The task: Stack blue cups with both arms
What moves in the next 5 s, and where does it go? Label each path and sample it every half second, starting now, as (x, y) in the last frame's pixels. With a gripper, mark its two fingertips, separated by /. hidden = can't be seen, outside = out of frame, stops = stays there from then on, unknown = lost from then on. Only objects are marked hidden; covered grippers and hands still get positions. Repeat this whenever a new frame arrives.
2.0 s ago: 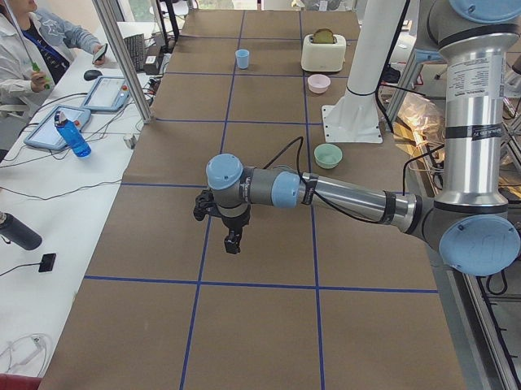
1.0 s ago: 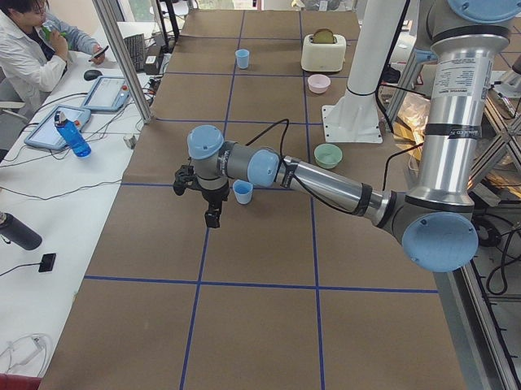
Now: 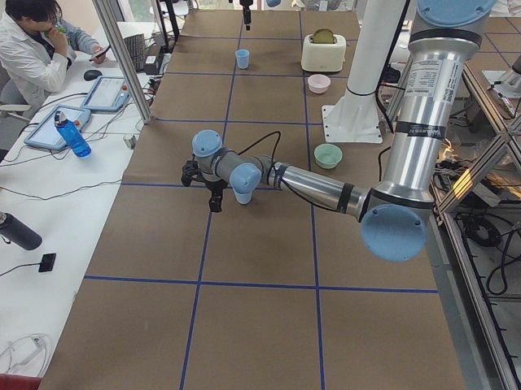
light blue cup: (243, 192) (243, 192) (243, 192) (243, 192) (243, 192) (243, 192) (244, 187) (242, 169) (240, 151) (246, 135) (252, 119)
robot's left gripper: (219, 210)/(224, 189) (221, 206)/(226, 185) (225, 201)/(231, 181) (236, 206)/(242, 187) (241, 206)/(246, 189) (244, 203)/(247, 193) (246, 197)/(246, 197) (243, 184)/(243, 183) (240, 150)/(240, 150) (249, 132)/(249, 131) (254, 121)/(253, 121)
robot's right gripper: (248, 29)/(246, 23) (249, 35)/(246, 29) (246, 38)/(243, 32) (242, 39)/(240, 32) (242, 39)/(240, 33) (242, 39)/(240, 33) (242, 40)/(239, 34) (240, 43)/(238, 37) (240, 47)/(238, 41) (240, 51)/(238, 45) (241, 54)/(238, 48)

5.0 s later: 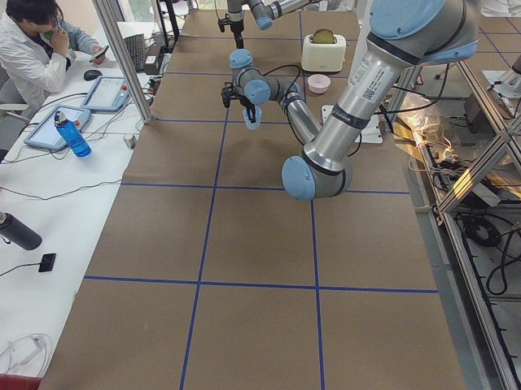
light blue cup: hidden hidden hidden hidden hidden (225, 57) (227, 60) (229, 66) (231, 71) (236, 81) (244, 92)
robot's left gripper: (254, 121)/(253, 121) (254, 116)/(254, 116) (252, 116)/(252, 115) (251, 116)/(251, 116) (251, 115)/(251, 115) (251, 116)/(251, 116) (251, 119)/(251, 114) (247, 116)/(246, 105) (239, 122)/(238, 110) (229, 138)/(230, 124) (226, 148)/(228, 131)
robot's right gripper: (241, 54)/(238, 48) (241, 55)/(239, 51) (238, 54)/(238, 53) (235, 54)/(235, 53) (230, 53)/(230, 53) (226, 52)/(226, 51) (225, 51)/(225, 51) (224, 55)/(224, 55) (228, 68)/(228, 68) (235, 80)/(235, 80) (243, 89)/(243, 89)

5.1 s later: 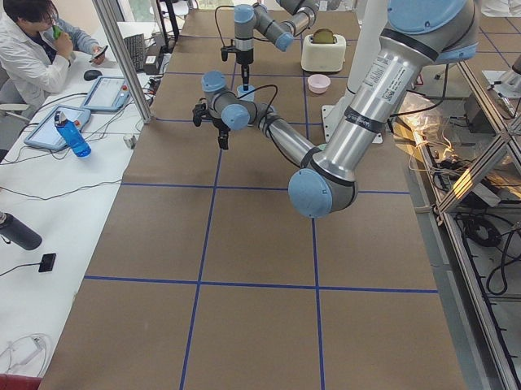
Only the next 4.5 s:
light blue cup: (246, 95) (247, 98) (248, 102) (249, 105) hidden hidden hidden (250, 111) stops
robot's left gripper: (226, 149)/(228, 132) (226, 149)/(228, 132) (225, 150)/(228, 133) (226, 150)/(228, 133) (224, 150)/(227, 133) (219, 156)/(223, 139) (213, 181)/(221, 162) (207, 213)/(217, 191) (210, 244)/(221, 220) (220, 263)/(230, 236)
robot's right gripper: (244, 90)/(244, 90) (246, 92)/(246, 92) (247, 94)/(247, 94) (248, 95)/(248, 93) (244, 90)/(244, 82) (232, 68)/(233, 61) (226, 51)/(227, 43) (231, 29)/(232, 21) (249, 15)/(251, 7) (258, 10)/(261, 3)

